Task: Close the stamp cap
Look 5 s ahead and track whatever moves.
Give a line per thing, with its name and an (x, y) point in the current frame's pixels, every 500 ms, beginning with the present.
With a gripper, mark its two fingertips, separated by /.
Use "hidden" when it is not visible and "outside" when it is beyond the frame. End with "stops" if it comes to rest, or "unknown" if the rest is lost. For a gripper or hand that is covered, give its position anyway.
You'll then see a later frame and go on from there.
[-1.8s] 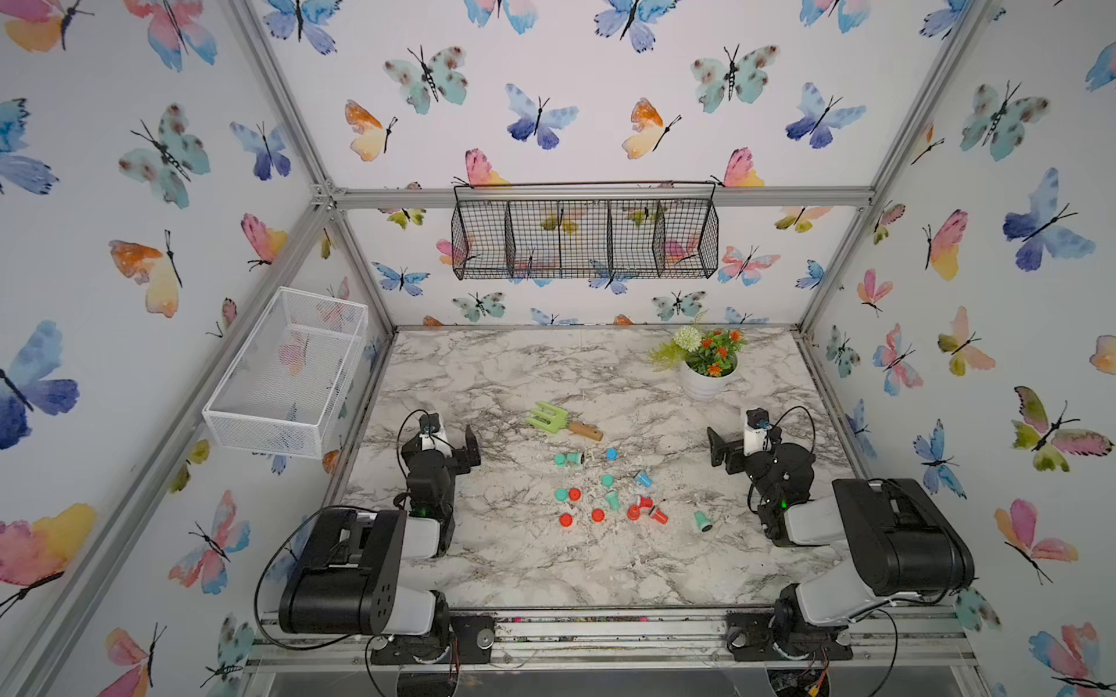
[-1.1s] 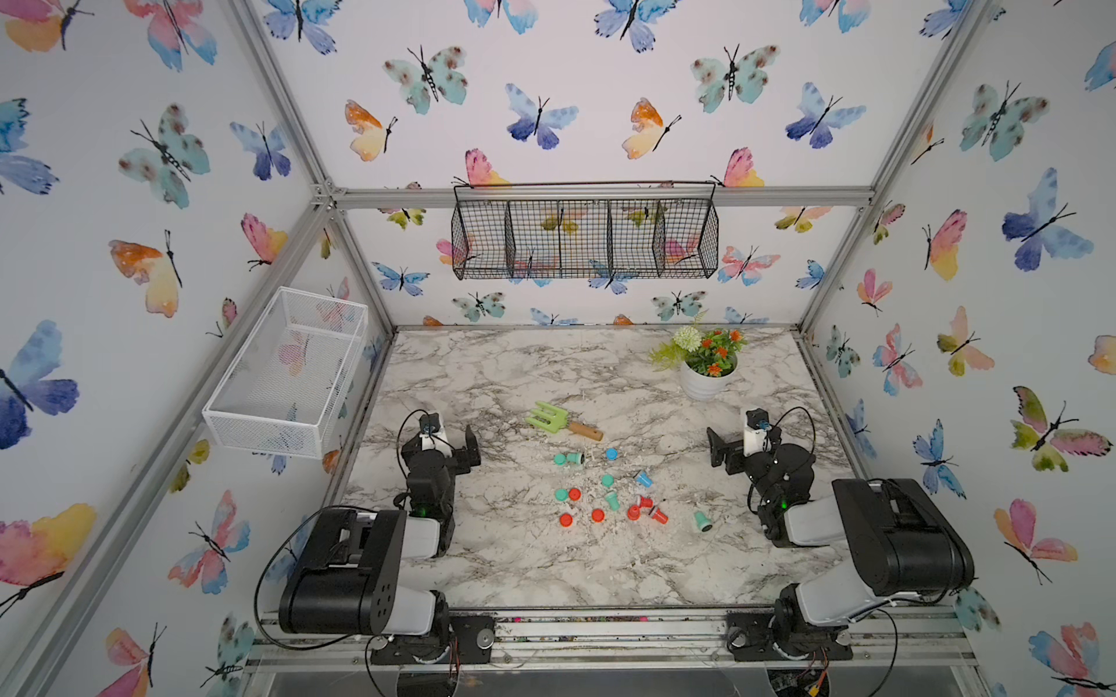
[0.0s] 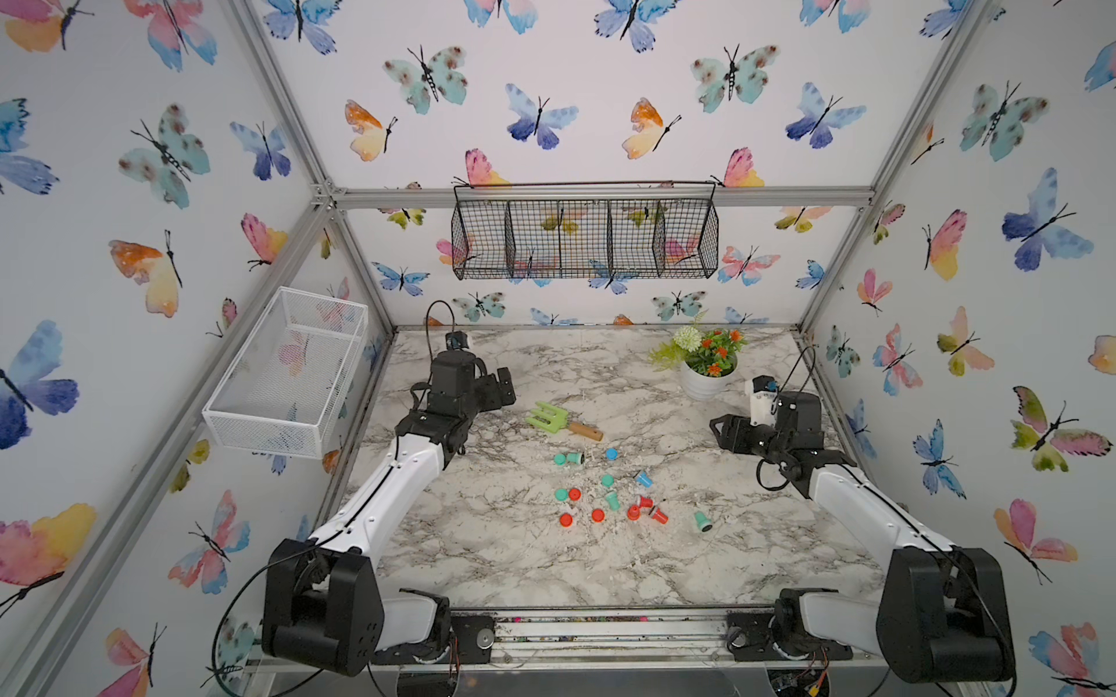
blue stamp: (643, 479) (643, 479) (643, 479) hidden hidden hidden hidden hidden (645, 439) stops
robot's left gripper: (463, 384)/(507, 375) (471, 416)/(515, 413) (468, 413)/(512, 409) (467, 413)/(512, 409) (467, 413)/(512, 409) (469, 411)/(514, 408) (470, 402)/(514, 398) (472, 403)/(516, 398) (504, 391)/(546, 390) (555, 386)/(594, 389) (598, 411)/(625, 414)
robot's right gripper: (712, 422)/(735, 424) (658, 455)/(677, 449) (643, 470)/(656, 461) (642, 481)/(653, 471) (642, 486)/(652, 477) (641, 485)/(650, 477) (641, 482)/(648, 476) (641, 477)/(646, 473) (644, 445)/(649, 439) stops

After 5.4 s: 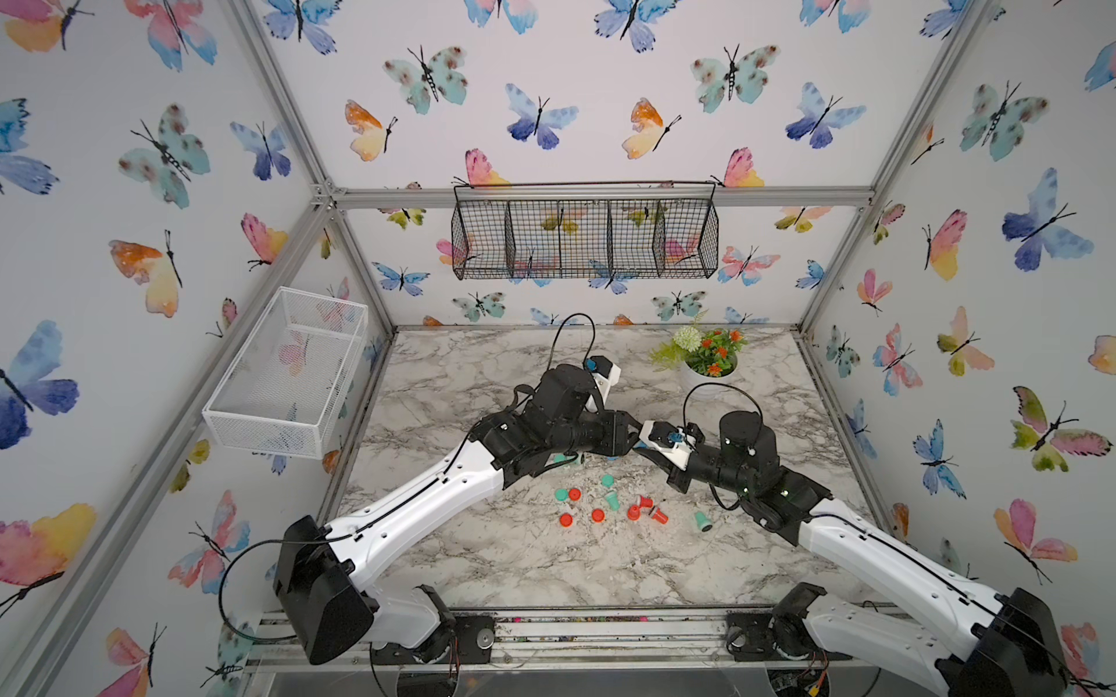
blue stamp: (638, 443) (636, 440) (636, 439) (636, 437) (632, 429) (635, 418) (647, 406) (648, 406) (649, 403) stops
robot's left gripper: (623, 427)/(643, 430) (624, 428)/(643, 430) (627, 432)/(644, 434) (631, 434)/(644, 435) (634, 431)/(645, 432) (615, 396)/(624, 397) (637, 393)/(641, 395) stops
robot's right gripper: (636, 448)/(639, 439) (635, 444)/(639, 436) (635, 444)/(639, 435) (635, 444)/(639, 436) (634, 445)/(641, 430) (650, 420)/(664, 397) (658, 415)/(671, 389) (654, 421)/(663, 394) (654, 414)/(661, 392) stops

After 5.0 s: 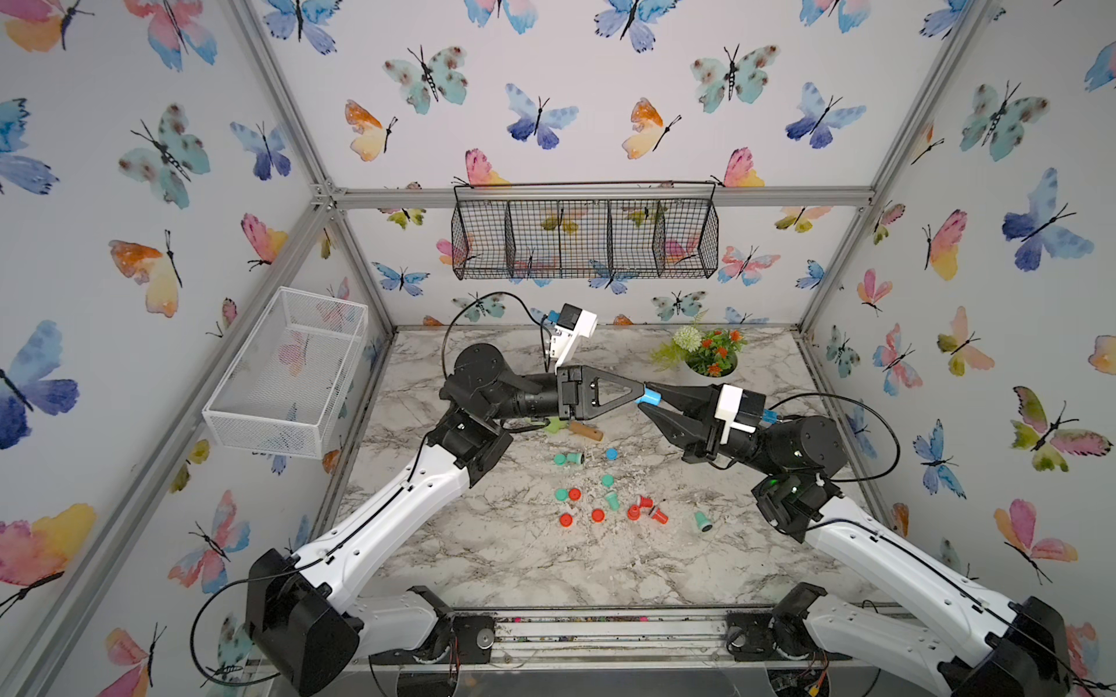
robot's left gripper: (642, 387)/(642, 387) (643, 388)/(643, 387) (643, 388)/(643, 387) (643, 388)/(643, 387) (643, 387)/(643, 386) (589, 357)/(602, 354) (496, 386)/(520, 381) (485, 421)/(511, 417) stops
robot's right gripper: (650, 411)/(656, 394) (650, 411)/(655, 395) (651, 411)/(656, 395) (651, 411)/(656, 395) (651, 409)/(655, 397) (638, 401)/(642, 391) (603, 391)/(608, 388) (600, 425)/(606, 423) (603, 438)/(609, 436) stops

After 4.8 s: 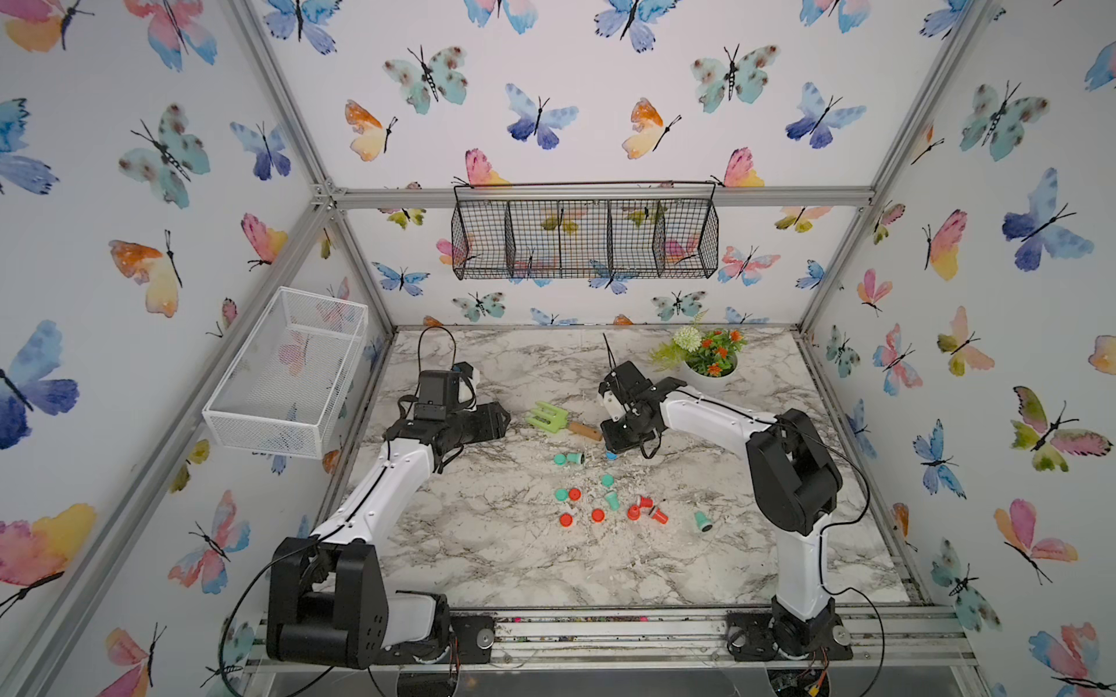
robot's right gripper: (607, 443)/(612, 441) (607, 446)/(613, 444) (607, 447)/(613, 445) (608, 449)/(614, 447) (609, 450)/(615, 448) (622, 453)/(628, 450) (622, 460)/(628, 457) (620, 455)/(626, 452) (646, 454)/(652, 452) (676, 452)/(683, 450) (667, 454)/(686, 450)

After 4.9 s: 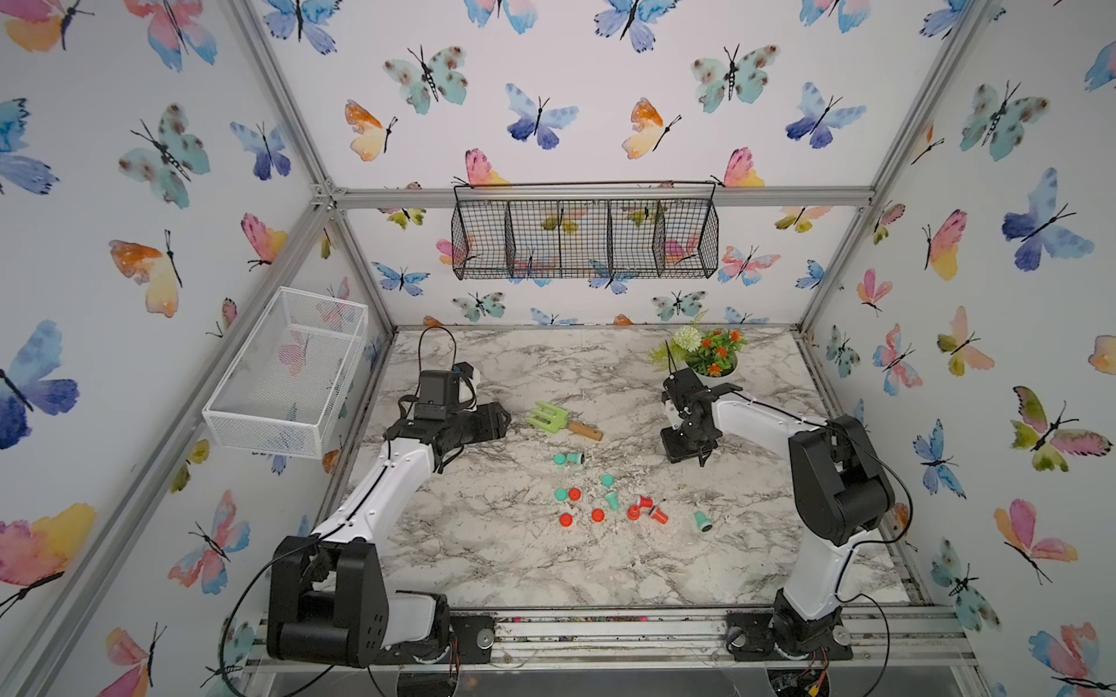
green stamp: (703, 521) (703, 521) (703, 521) (703, 521) (703, 521) (703, 521) (703, 521) (704, 522) (705, 523) (706, 524) (687, 495)
robot's right gripper: (668, 454)/(686, 450) (665, 454)/(686, 449) (666, 446)/(687, 441) (668, 447)/(689, 442) (667, 450)/(687, 445) (670, 458)/(691, 453) (668, 457)/(689, 452) (680, 470)/(696, 468) (694, 516)/(710, 515) stops

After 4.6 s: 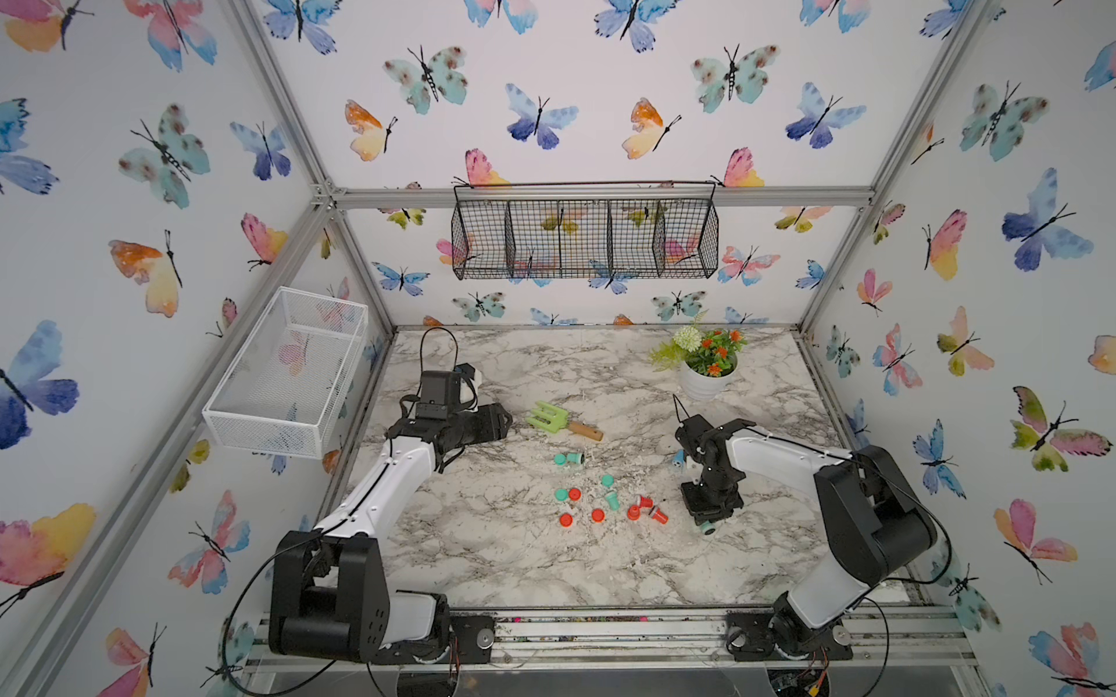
green stamp: (706, 524) (682, 487) (659, 450) (630, 418) (611, 399) (600, 393) stops
robot's left gripper: (485, 424)/(511, 419) (485, 424)/(511, 419) (538, 408)/(564, 413) (568, 400)/(591, 415) (576, 393)/(600, 414) (580, 383)/(604, 401) (588, 382)/(605, 395) (590, 382)/(606, 393) stops
robot's right gripper: (695, 522)/(706, 520) (697, 521)/(704, 520) (657, 442)/(663, 443) (630, 407)/(632, 411) (616, 388)/(616, 393) (607, 384)/(606, 389) stops

